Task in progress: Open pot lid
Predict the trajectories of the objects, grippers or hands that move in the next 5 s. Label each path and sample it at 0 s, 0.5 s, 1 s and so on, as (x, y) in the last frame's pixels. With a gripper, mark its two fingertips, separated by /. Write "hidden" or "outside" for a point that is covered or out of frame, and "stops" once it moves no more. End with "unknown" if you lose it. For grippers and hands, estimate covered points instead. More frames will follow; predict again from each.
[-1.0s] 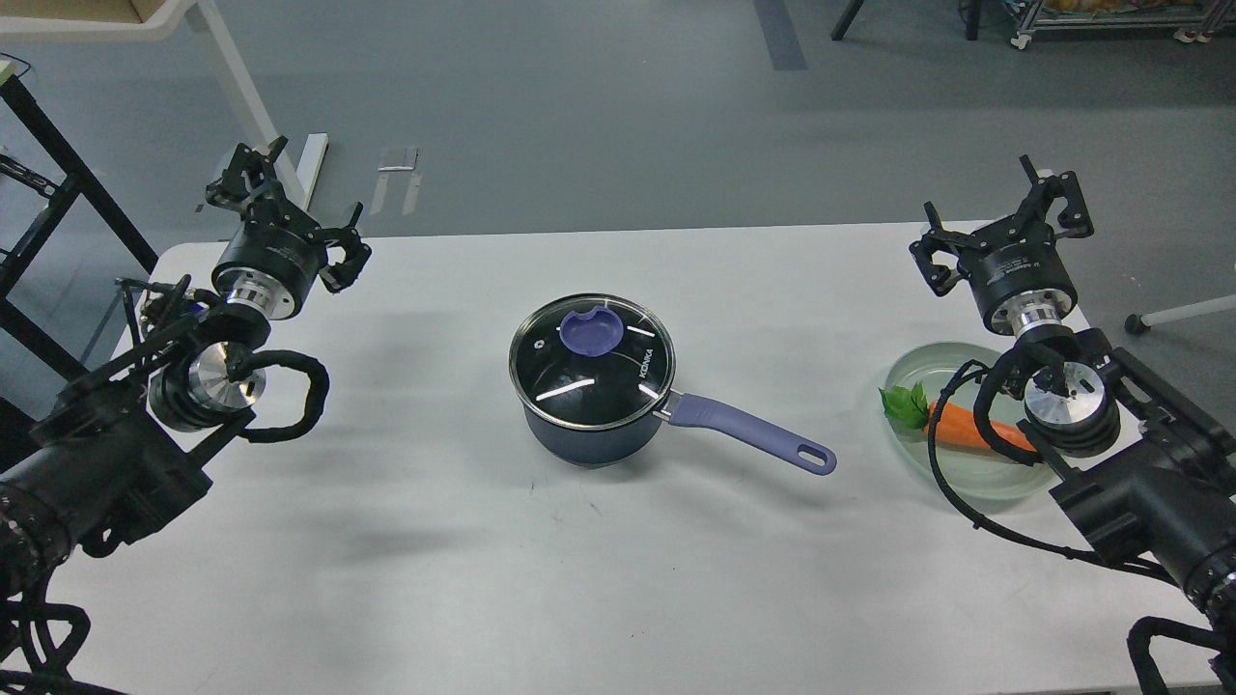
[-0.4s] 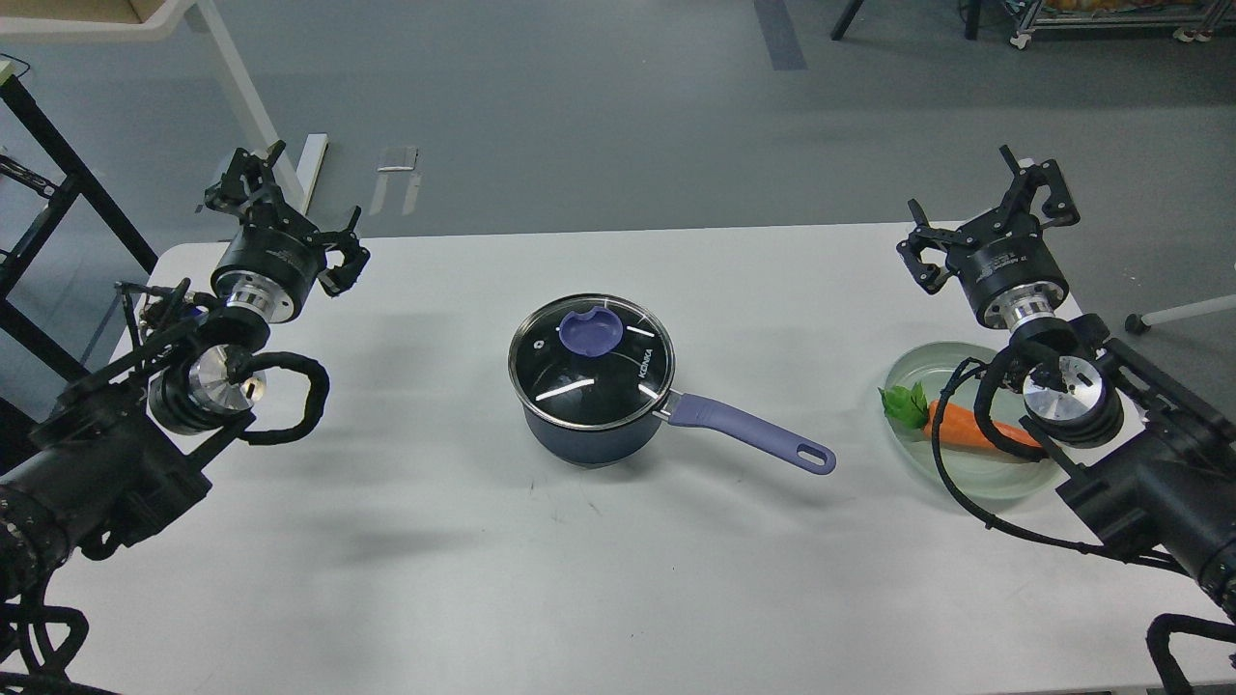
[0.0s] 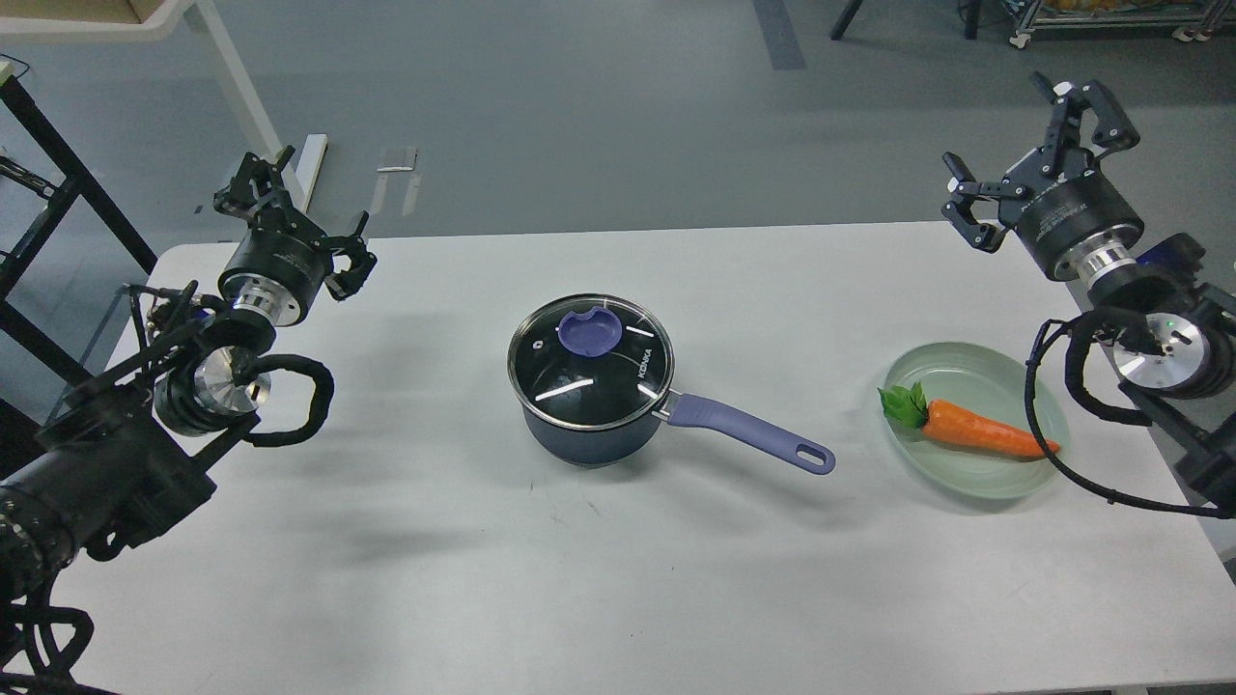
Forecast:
robot's left gripper: (286, 152)/(354, 211) (299, 155)/(365, 216) (271, 142)/(338, 206) (260, 137)/(329, 201) (255, 134)/(324, 199) (289, 127)/(350, 197) (463, 111)/(469, 183) (637, 274)/(584, 247) (622, 338)/(573, 287) (621, 361)/(585, 320) (621, 344)/(600, 319)
robot's right gripper: (1032, 70)/(952, 147) (852, 71)/(860, 149) (726, 343)/(781, 312) (719, 460)/(746, 417) (725, 450)/(742, 422) (727, 441)/(734, 429) (721, 437)/(728, 425) stops

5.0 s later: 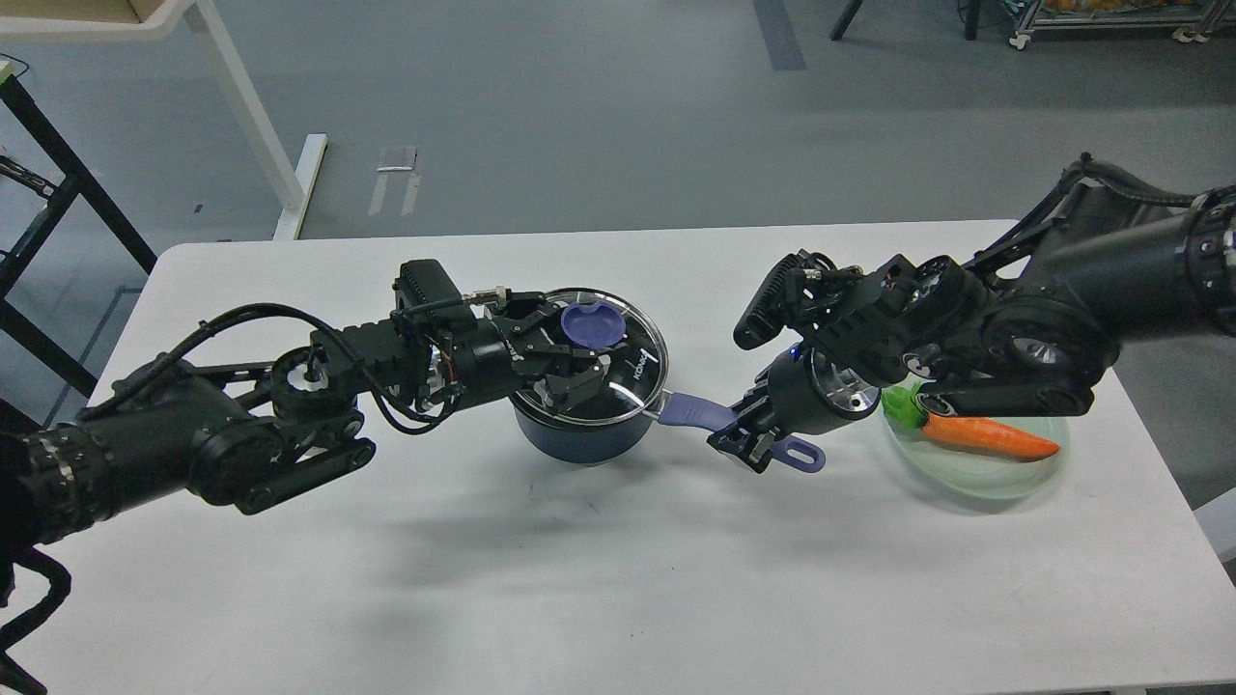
glass lid with blue knob: (587, 355) (520, 276) (347, 307) (306, 331) (310, 358) (313, 380) stops
blue saucepan: (605, 388) (601, 388) (593, 390) (591, 390) (591, 390) (592, 389) (594, 386) (594, 371) (593, 335) (599, 364) (599, 365)
robot's left gripper: (621, 345)/(600, 320) (534, 250)/(510, 230) (366, 278)/(340, 266) (327, 319)/(298, 310) (336, 351)/(294, 339) (339, 355)/(280, 337) (270, 198)/(210, 219) (188, 124)/(180, 189) (188, 117)/(189, 186) (189, 116)/(190, 186) (183, 87)/(198, 161)
robot's right gripper: (716, 439)/(724, 424) (714, 438)/(723, 423) (708, 441)/(717, 425) (708, 441)/(716, 426) (708, 441)/(716, 426) (708, 442)/(717, 426) (704, 453)/(725, 415) (686, 423)/(725, 366) (685, 414)/(728, 362) (712, 444)/(750, 394) (683, 352)/(735, 309)

